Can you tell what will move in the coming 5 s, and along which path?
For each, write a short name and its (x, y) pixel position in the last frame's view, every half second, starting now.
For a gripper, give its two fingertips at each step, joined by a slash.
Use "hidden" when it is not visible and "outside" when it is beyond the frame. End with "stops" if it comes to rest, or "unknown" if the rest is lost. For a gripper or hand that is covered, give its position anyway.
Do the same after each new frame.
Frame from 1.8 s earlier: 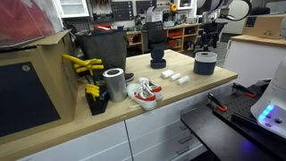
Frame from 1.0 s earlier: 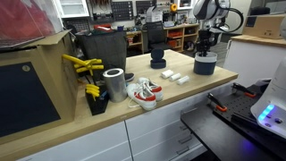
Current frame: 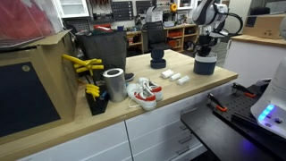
gripper: (203, 62)/(203, 62) (205, 64)/(205, 64) (205, 67)/(205, 67) (204, 68)/(204, 68) (203, 68)/(202, 68) (205, 68)/(201, 69) (204, 67)/(200, 68) (204, 69)/(204, 70) (203, 65)/(203, 65) (203, 53)/(203, 53) (208, 56)/(208, 56)

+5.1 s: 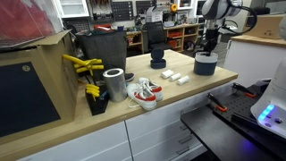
dark blue container: (205, 66) (205, 66) (205, 66) (203, 66) (199, 65) (198, 64) (198, 64) (200, 63) (203, 63) stops
translucent white plastic cup: (206, 57) (206, 57) (206, 58) (204, 57) (200, 56) (200, 56) (200, 56) (201, 55) (204, 55) stops
gripper: (208, 57)/(208, 57) (207, 61)/(207, 61) (206, 65)/(206, 65) (200, 63)/(200, 63) (198, 65)/(198, 65) (197, 65)/(197, 65) (197, 65)/(197, 65) (200, 66)/(200, 66) (203, 67)/(202, 67) (202, 66)/(202, 66) (200, 67)/(198, 67)

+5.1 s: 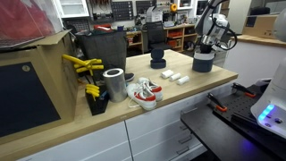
translucent white plastic cup: (204, 55) (203, 55) (203, 55) (203, 55) (198, 51) (187, 57) (173, 59) (174, 55) (172, 54) stops
gripper: (200, 68)/(198, 68) (200, 67)/(197, 68) (198, 68)/(198, 68) (198, 68)/(197, 68) (193, 56)/(192, 56) (193, 49)/(192, 49) (198, 48)/(198, 48) (202, 53)/(201, 53) (202, 60)/(196, 61) (200, 59)/(194, 61) (199, 59)/(195, 60)

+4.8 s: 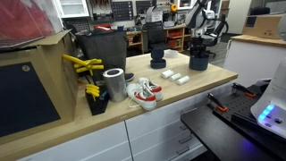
gripper: (200, 59)/(194, 61) (198, 60)/(196, 61) (198, 56)/(197, 57) (200, 56)/(199, 57) (202, 59)/(202, 61) (199, 62)/(200, 64) stops

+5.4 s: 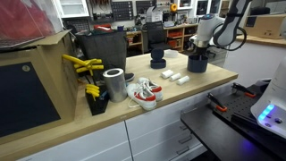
gripper: (198, 63)/(198, 65) (194, 61)/(194, 62) (196, 56)/(195, 58) (204, 55)/(202, 61) (202, 57)/(201, 61) (200, 54)/(199, 58) (198, 53)/(198, 57) (193, 58)/(193, 61) (194, 60)/(194, 63) (196, 64)/(196, 67) (195, 65)/(196, 69)

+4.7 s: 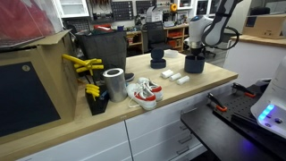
small white block: hidden hidden hidden hidden (192, 60) (190, 59) (189, 57) (188, 59) (187, 66) (186, 68) (185, 68)
gripper: (195, 64)/(196, 67) (195, 65)/(196, 69) (195, 66)/(196, 68) (196, 65)/(196, 67) (194, 60)/(193, 62) (192, 50)/(191, 51) (191, 52)/(190, 53) (191, 61)/(192, 62) (190, 67)/(191, 68) (187, 68)/(190, 69) (187, 69)/(189, 70)

